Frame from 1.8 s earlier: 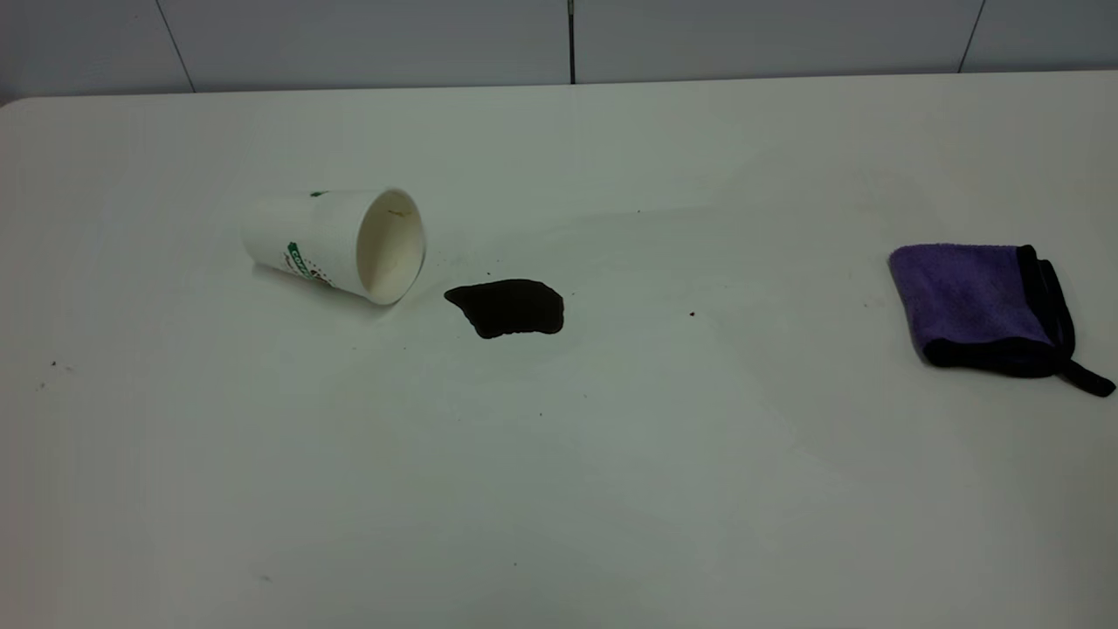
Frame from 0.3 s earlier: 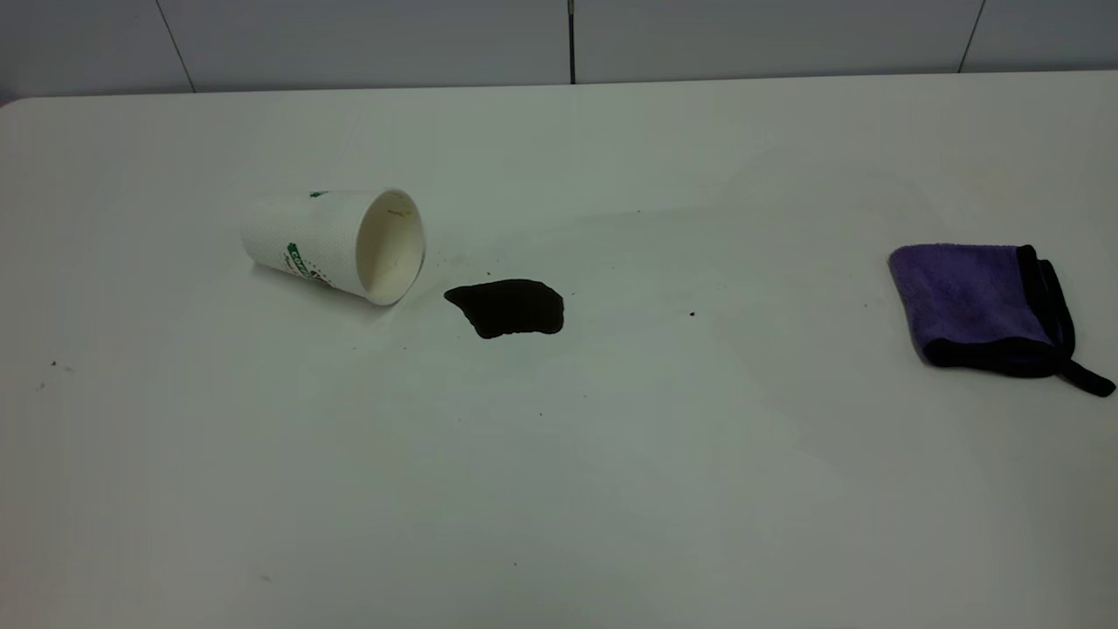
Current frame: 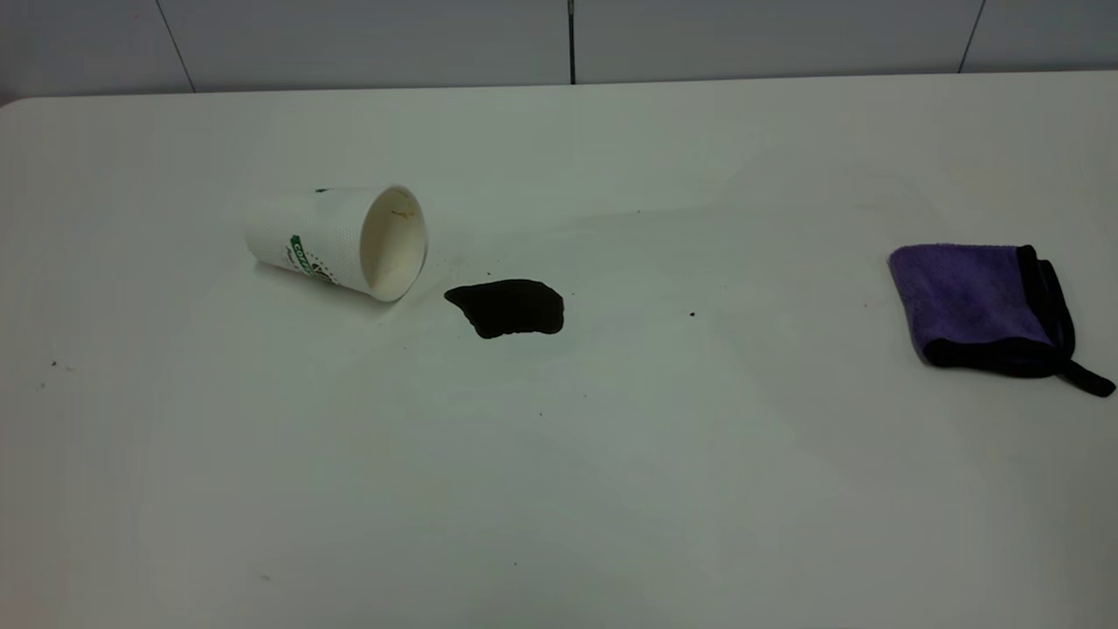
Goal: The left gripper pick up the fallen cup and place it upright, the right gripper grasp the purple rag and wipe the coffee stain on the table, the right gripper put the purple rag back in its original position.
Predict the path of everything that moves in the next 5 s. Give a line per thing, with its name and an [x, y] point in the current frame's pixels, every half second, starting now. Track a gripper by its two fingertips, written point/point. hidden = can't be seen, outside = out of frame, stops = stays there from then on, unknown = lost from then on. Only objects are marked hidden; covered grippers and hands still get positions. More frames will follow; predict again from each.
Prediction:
white paper coffee cup: [339, 241] [338, 244] [337, 243] [337, 243] [334, 215] [329, 152] [336, 55] [340, 112] [344, 169] [346, 192] [346, 192]
robot's left gripper: outside outside outside/[163, 22] [310, 96]/[387, 153] [318, 175]/[381, 227] [292, 63]/[294, 64] outside [260, 129]/[262, 129] [268, 161]/[298, 159] outside outside

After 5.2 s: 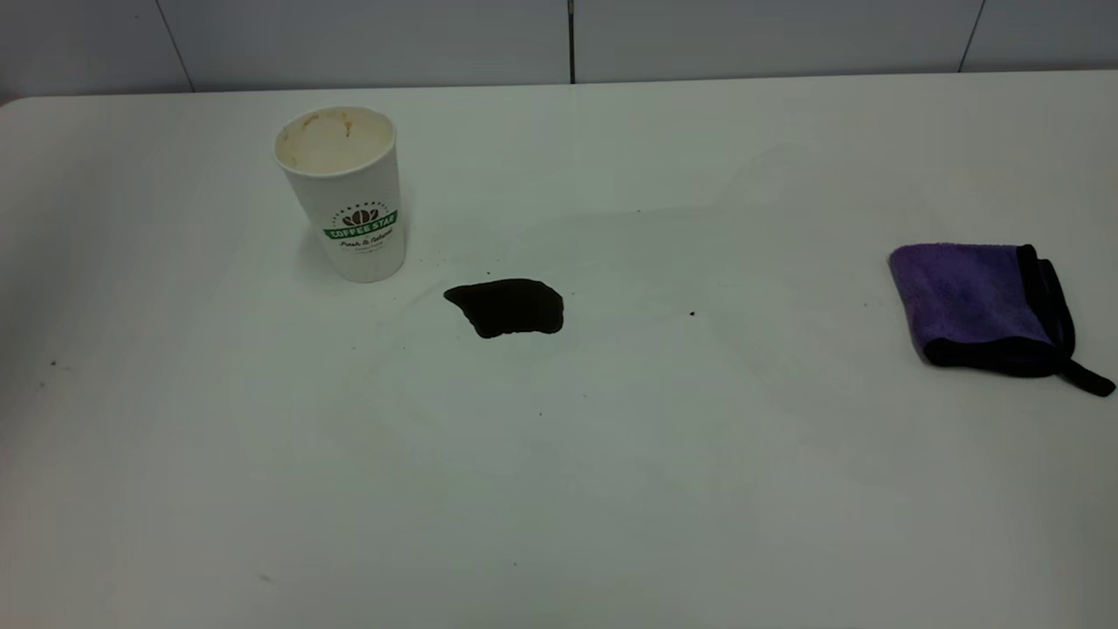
robot's right gripper: outside outside outside outside outside outside outside outside outside [1066, 154]/outside [944, 253]/[1031, 239]

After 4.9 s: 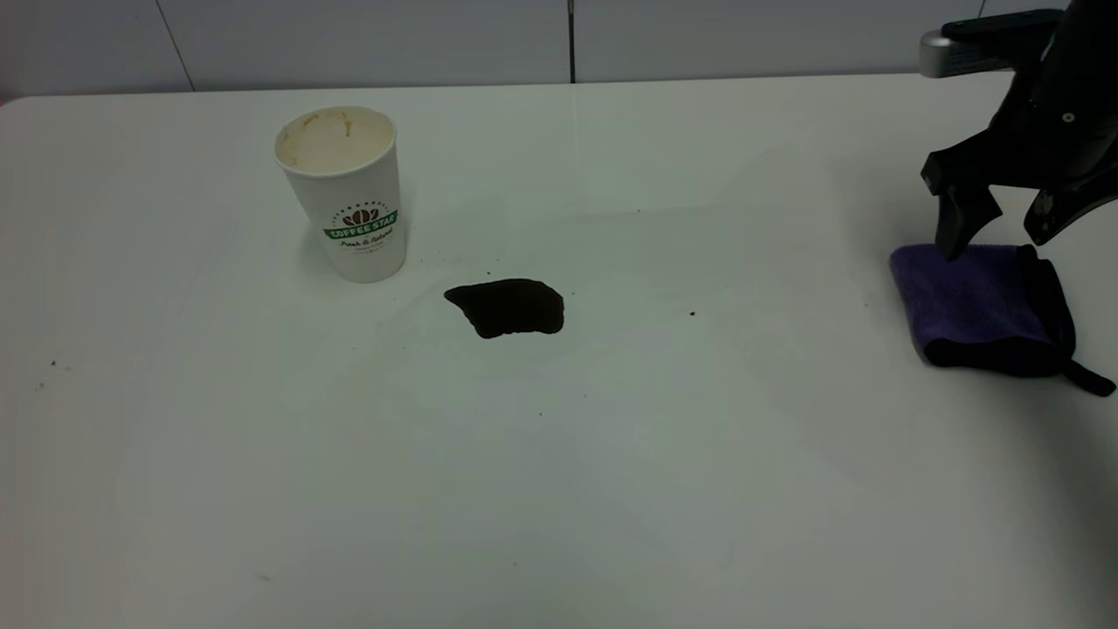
purple rag with black trim: [987, 311] [985, 311] [927, 297] [657, 231] [557, 295] [489, 299] [481, 284] [521, 266] [535, 288] [547, 282] [748, 264]
robot's right gripper: [951, 244]/[1040, 229] [931, 306]/[1002, 297] [925, 300]/[931, 299] [640, 210]/[646, 209] [540, 288]/[545, 288] [472, 292]/[478, 292] [465, 266]/[471, 267] [504, 235]/[511, 237] [510, 304]/[517, 306] [530, 277]/[536, 278] [785, 267]/[793, 266]

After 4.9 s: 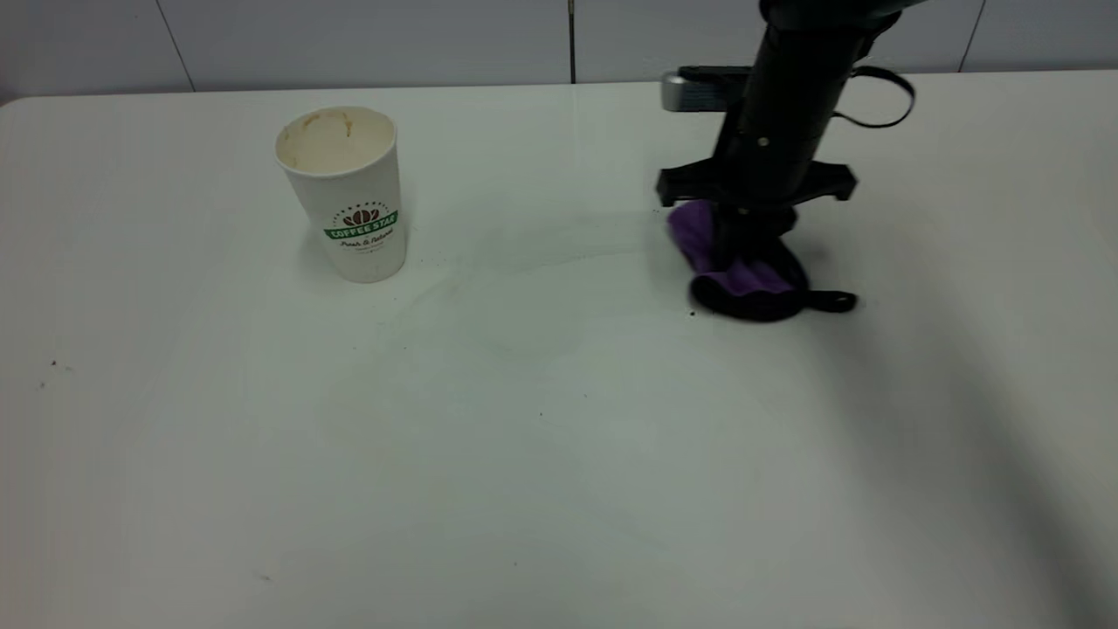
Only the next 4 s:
purple rag with black trim: [741, 264] [785, 264] [829, 265] [873, 266] stops
robot's right gripper: [736, 265]/[743, 265] [856, 239]/[917, 227] outside outside outside outside outside outside outside

